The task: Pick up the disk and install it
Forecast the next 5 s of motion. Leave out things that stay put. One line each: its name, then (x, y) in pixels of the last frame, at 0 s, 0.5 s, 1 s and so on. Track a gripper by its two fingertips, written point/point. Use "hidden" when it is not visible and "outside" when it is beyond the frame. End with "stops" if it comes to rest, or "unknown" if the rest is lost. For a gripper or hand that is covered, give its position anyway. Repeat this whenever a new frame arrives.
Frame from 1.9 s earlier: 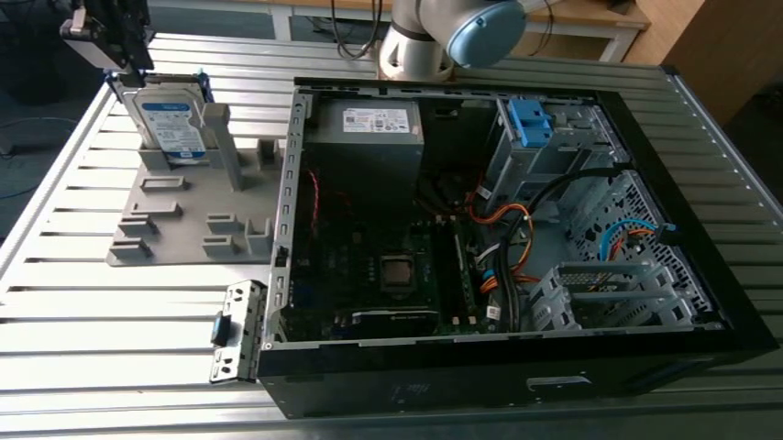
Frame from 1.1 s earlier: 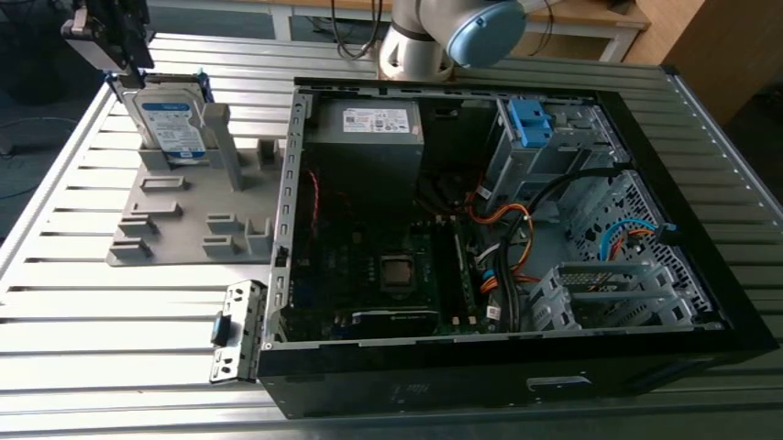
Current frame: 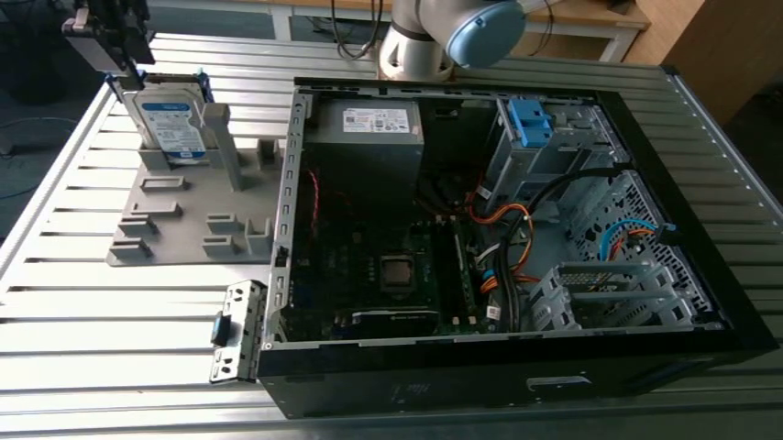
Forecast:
black robot gripper: (132, 89)/(146, 65) (133, 89)/(146, 65) (135, 91)/(147, 67) (137, 96)/(149, 71) (140, 100)/(152, 75) (143, 105)/(154, 80) (146, 109)/(157, 84) (148, 113)/(159, 88) (148, 114)/(158, 91) (149, 113)/(157, 95) (150, 113)/(156, 99)

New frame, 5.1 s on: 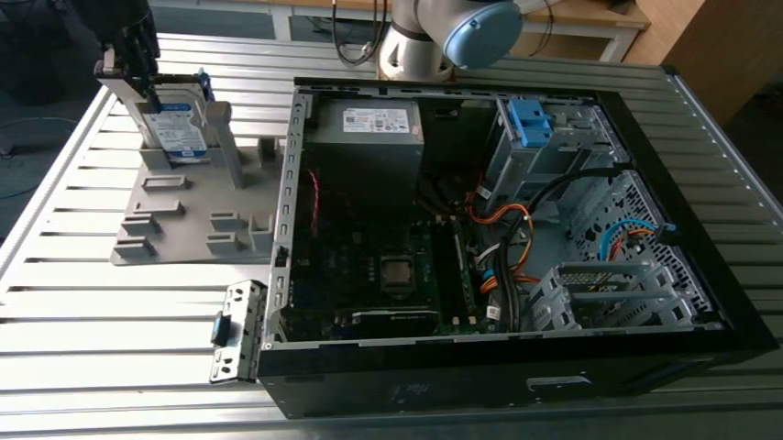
hard disk in blue caddy: (171, 120) (171, 120) (171, 120) (171, 117) (170, 115) (169, 113) (168, 111) (168, 109) stops
black robot gripper: (150, 112)/(155, 100) (150, 112)/(155, 100) (150, 112)/(155, 100) (149, 109)/(154, 97) (148, 107)/(153, 95) (147, 105)/(152, 93) (146, 103)/(151, 91) (146, 101)/(150, 89) (145, 100)/(150, 88) stops

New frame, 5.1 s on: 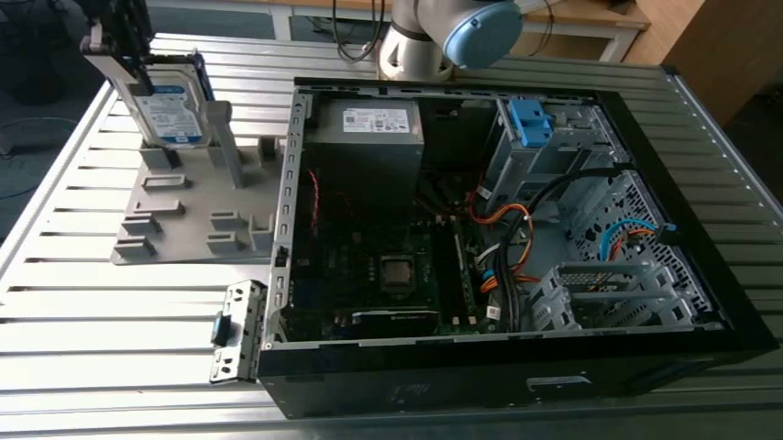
hard disk in blue caddy: (165, 103) (165, 101) (164, 99) (164, 97) (163, 95) (163, 93) (162, 92) (161, 89) (160, 86) stops
black robot gripper: (142, 94)/(147, 82) (141, 92)/(146, 80) (140, 90)/(145, 78) (139, 88)/(144, 76) (137, 86)/(142, 74) (137, 84)/(142, 71) (136, 82)/(141, 70) (135, 79)/(140, 67) (134, 76)/(139, 64) (132, 73)/(137, 61) (131, 70)/(136, 57)

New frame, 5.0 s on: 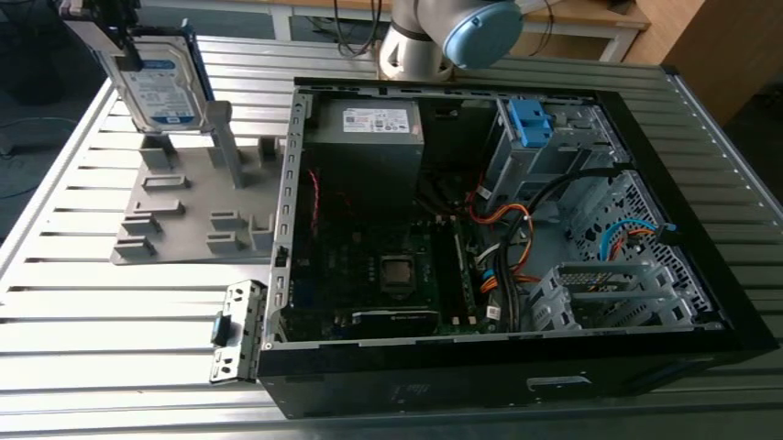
hard disk in blue caddy: (159, 81) (158, 78) (157, 75) (155, 71) (153, 68) (152, 65) (151, 61) (149, 57) (148, 54) (146, 51) (145, 48)
black robot gripper: (131, 70)/(136, 57) (129, 66)/(134, 54) (127, 62)/(132, 50) (125, 59)/(130, 47) (123, 55)/(128, 42) (121, 50)/(126, 38) (119, 46)/(124, 34) (117, 43)/(122, 31) (115, 39)/(120, 27) (113, 35)/(118, 23) (112, 31)/(117, 19)

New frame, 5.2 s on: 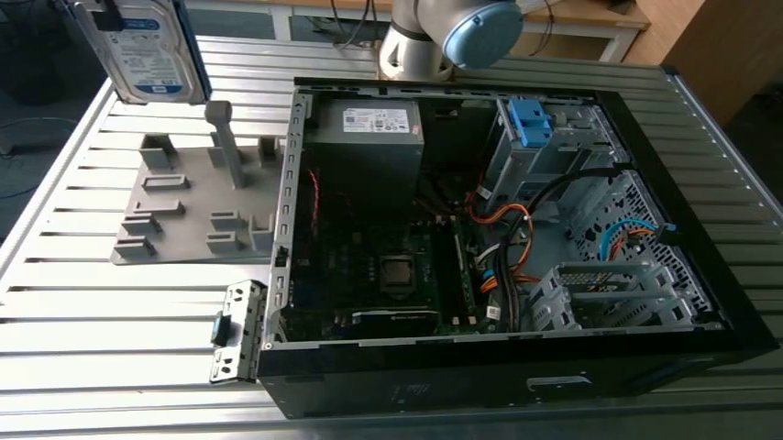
hard disk in blue caddy: (144, 46) (144, 43) (143, 40) (142, 38) (141, 36) (141, 34) (140, 33) stops
black robot gripper: (111, 29)/(116, 17) (110, 26)/(114, 13) (108, 23)/(113, 10) (106, 20)/(111, 7) (105, 17)/(110, 6) (104, 15)/(109, 4) (103, 13)/(108, 2) (102, 10)/(107, 0) stops

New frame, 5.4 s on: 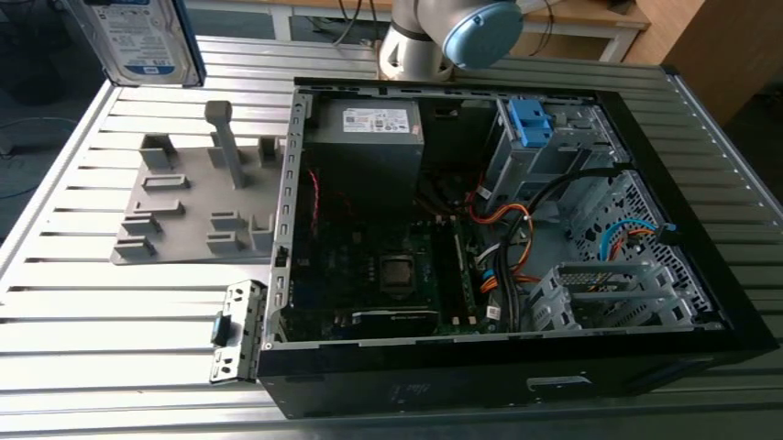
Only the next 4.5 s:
hard disk in blue caddy: (138, 26) (138, 24) (137, 22) (137, 21) (136, 18) (135, 16) (134, 14) (134, 12) stops

